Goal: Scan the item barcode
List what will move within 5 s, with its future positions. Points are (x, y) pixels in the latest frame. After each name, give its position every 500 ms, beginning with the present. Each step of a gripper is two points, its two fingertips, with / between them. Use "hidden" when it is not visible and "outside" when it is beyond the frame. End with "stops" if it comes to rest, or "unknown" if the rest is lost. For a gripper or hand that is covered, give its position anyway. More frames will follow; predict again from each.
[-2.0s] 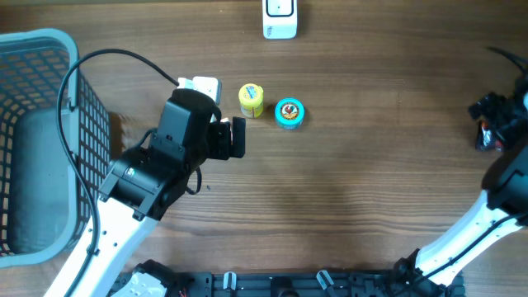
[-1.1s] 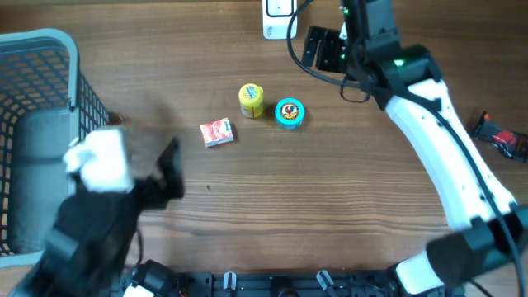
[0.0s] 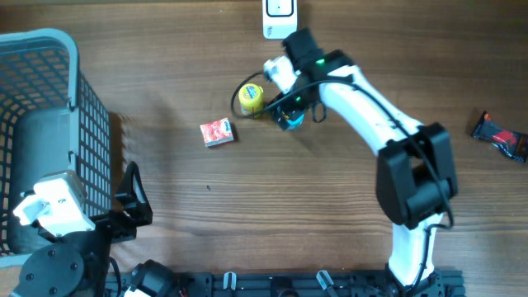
teal round can: (290, 113) (290, 113) (290, 113) hidden (292, 114) (289, 137) (285, 156) (281, 147) (280, 106) (284, 47) (281, 4)
robot's left gripper: (72, 176)/(133, 163) (73, 177)/(132, 164) (73, 176)/(133, 163) (73, 176)/(133, 163) (74, 179)/(134, 165) (75, 182)/(134, 168) (76, 185)/(134, 171) (76, 186)/(135, 171) (91, 173)/(149, 160) (94, 169)/(152, 156) (100, 165)/(157, 153)
robot's right gripper: (272, 122)/(297, 97) (274, 121)/(293, 91) (277, 130)/(295, 102) (278, 127)/(292, 109) (279, 116)/(303, 109) (279, 129)/(305, 133) (270, 156)/(296, 165) (265, 150)/(290, 159) (272, 97)/(296, 102) (272, 39)/(298, 38) (271, 7)/(297, 3)

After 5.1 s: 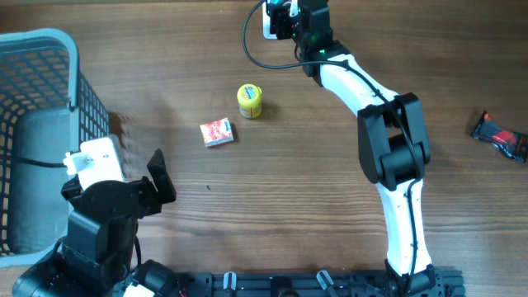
teal round can: (280, 3) hidden (276, 8) (294, 11) (413, 47) (464, 81) (444, 98) (458, 107) (482, 117) (461, 93) (454, 85)
black and red packet: (500, 137) (500, 137) (500, 137) (500, 137) (500, 137) (500, 137) (500, 137) (500, 137) hidden (510, 153) (510, 153)
robot's left gripper: (100, 165)/(157, 153) (101, 165)/(158, 153) (101, 165)/(158, 153) (101, 169)/(157, 157) (103, 170)/(160, 158) (135, 150)/(187, 142) (146, 147)/(198, 140) (151, 146)/(202, 139) stops
robot's right gripper: (271, 6)/(296, 2) outside (265, 4)/outside outside (401, 36)/(437, 38) (453, 67)/(481, 82) (434, 84)/(457, 100) (452, 95)/(475, 112) (468, 100)/(498, 125) (393, 76)/(427, 92) (341, 72)/(379, 77)

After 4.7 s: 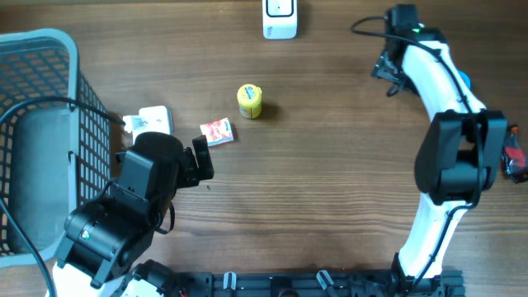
small yellow bottle: (249, 101) (249, 101) (249, 101) (249, 101) (249, 101) (250, 102) (252, 106) (256, 109) stops
robot's left gripper: (151, 145)/(202, 139) (146, 145)/(198, 139) (110, 168)/(165, 158) (104, 172)/(158, 158) (99, 177)/(151, 158) stops
robot's right gripper: (389, 75)/(424, 89) (325, 71)/(363, 74) (277, 92)/(314, 97) (239, 71)/(273, 91) (233, 82)/(262, 107) (238, 98)/(266, 121) (241, 103)/(265, 116) (245, 115)/(273, 114) (246, 121)/(276, 106) (248, 120)/(284, 115) (236, 102)/(272, 115)

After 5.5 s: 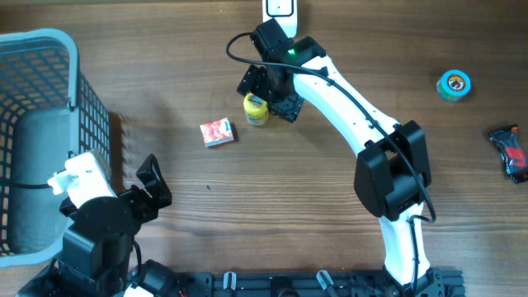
small yellow bottle: (256, 109) (256, 109) (259, 110) (264, 111) (281, 115) (285, 116) hidden (286, 116) (287, 117) (285, 117) (291, 124)
robot's right gripper: (245, 94)/(279, 114) (242, 100)/(270, 119) (247, 105)/(268, 119) (253, 111)/(275, 115) (277, 124)/(304, 113) (272, 130)/(306, 116) (261, 124)/(297, 138) (271, 111)/(294, 137) (279, 107)/(295, 129) (276, 109)/(291, 125) (283, 132)/(304, 127)

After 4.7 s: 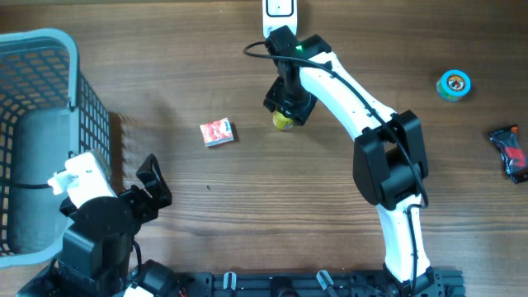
small yellow bottle: (284, 116) (295, 129) (293, 128) (293, 128) (292, 130) (298, 144) (284, 161) (270, 162) (262, 142) (254, 122) (264, 79)
robot's right gripper: (274, 112)/(294, 122) (282, 139)/(315, 125) (279, 139)/(317, 135) (275, 127)/(307, 136) (281, 133)/(300, 138) (288, 148)/(307, 151) (270, 166)/(291, 171) (255, 164)/(274, 173) (252, 160)/(271, 168) (243, 129)/(259, 132) (261, 79)/(277, 79)

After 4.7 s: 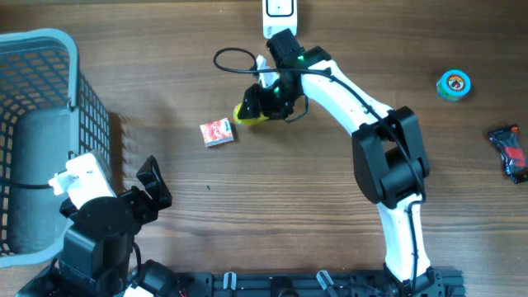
small yellow bottle: (251, 114) (273, 55) (287, 3) (289, 6) hidden hidden hidden hidden hidden (464, 80) (452, 125)
robot's left gripper: (99, 179)/(151, 159) (109, 174)/(161, 155) (116, 167)/(168, 150) (112, 167)/(164, 148) (115, 165)/(166, 147) (116, 164)/(167, 146) (116, 163)/(167, 146) (123, 155)/(172, 135) (162, 138)/(208, 123) (186, 133)/(229, 120) (188, 133)/(231, 121)
robot's right gripper: (241, 115)/(257, 116) (270, 55)/(286, 54) (279, 3)/outside (279, 4)/outside (278, 4)/outside (267, 17)/(286, 10) (277, 18)/(297, 7) (341, 56)/(363, 44) (412, 52)/(440, 47) (448, 71)/(476, 73) (446, 94)/(468, 97)

